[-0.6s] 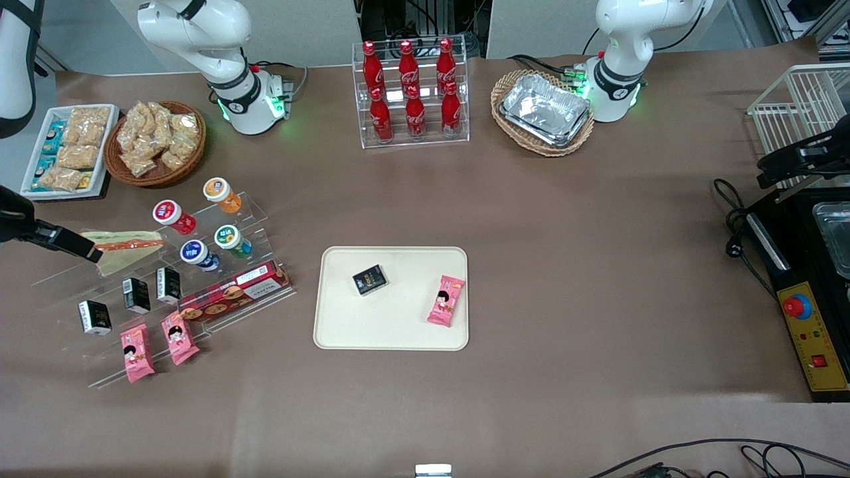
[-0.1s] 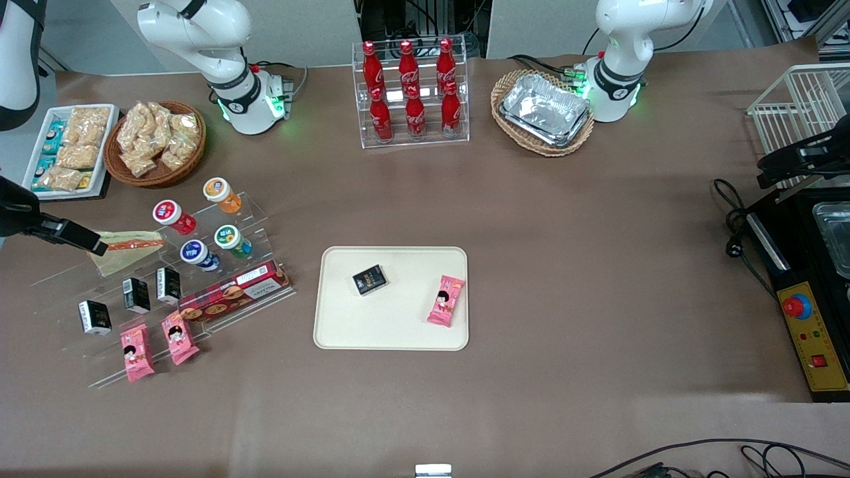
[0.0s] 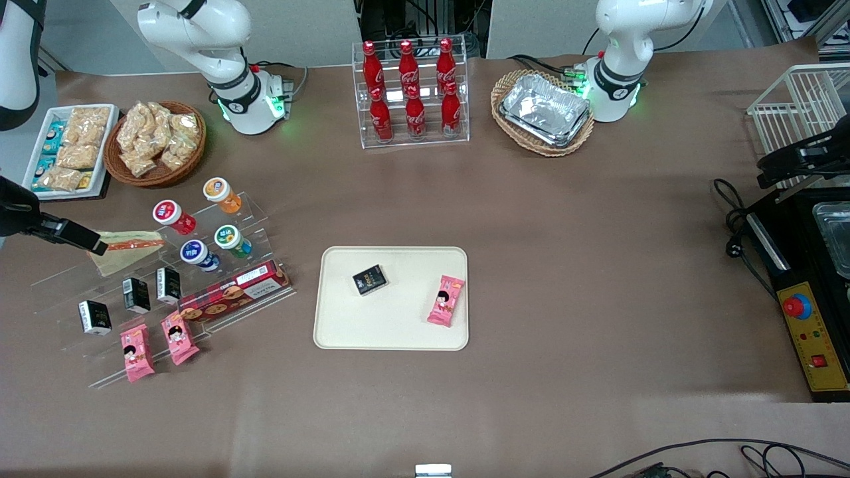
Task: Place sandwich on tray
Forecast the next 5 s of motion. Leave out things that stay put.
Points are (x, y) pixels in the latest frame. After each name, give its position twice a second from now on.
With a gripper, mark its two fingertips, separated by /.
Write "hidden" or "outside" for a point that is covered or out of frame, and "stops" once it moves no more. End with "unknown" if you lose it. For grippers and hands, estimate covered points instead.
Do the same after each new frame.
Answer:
wrapped triangular sandwich: (122, 250) (122, 250) (122, 250) (122, 250) (122, 250) (122, 250) (120, 250) (113, 252) (68, 224) (166, 221) (302, 246)
gripper: (63, 238)/(105, 250) (43, 227)/(75, 253) (7, 207)/(13, 248) (44, 219)/(41, 260) (95, 229)/(95, 266) (102, 223)/(103, 259) (114, 238)/(116, 261) (106, 246)/(107, 260) (53, 218)/(54, 227) (153, 215)/(153, 225) (289, 240)/(289, 249)

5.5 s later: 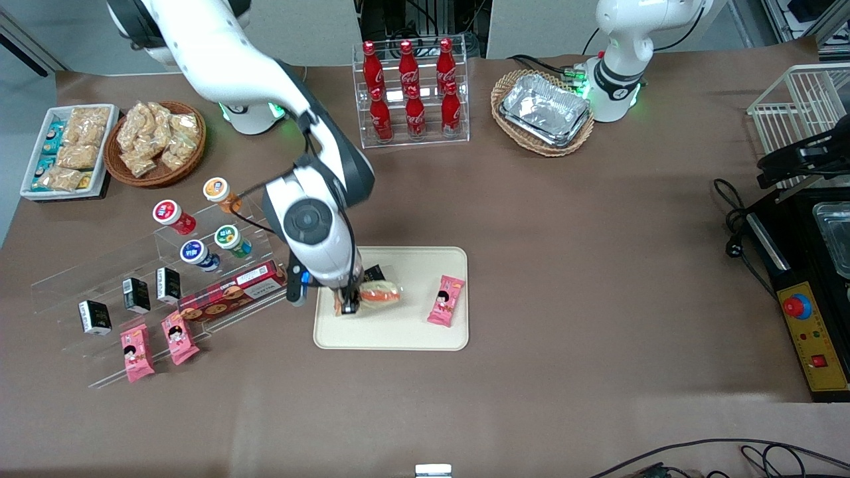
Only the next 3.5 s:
wrapped triangular sandwich: (372, 295) (380, 320) (386, 327) stops
gripper: (357, 290)/(357, 299) (370, 316)/(368, 324) (379, 321)/(377, 328) (377, 316)/(372, 338) (345, 283)/(345, 324) (224, 245)/(247, 284) (99, 251)/(142, 267) (67, 231)/(112, 239)

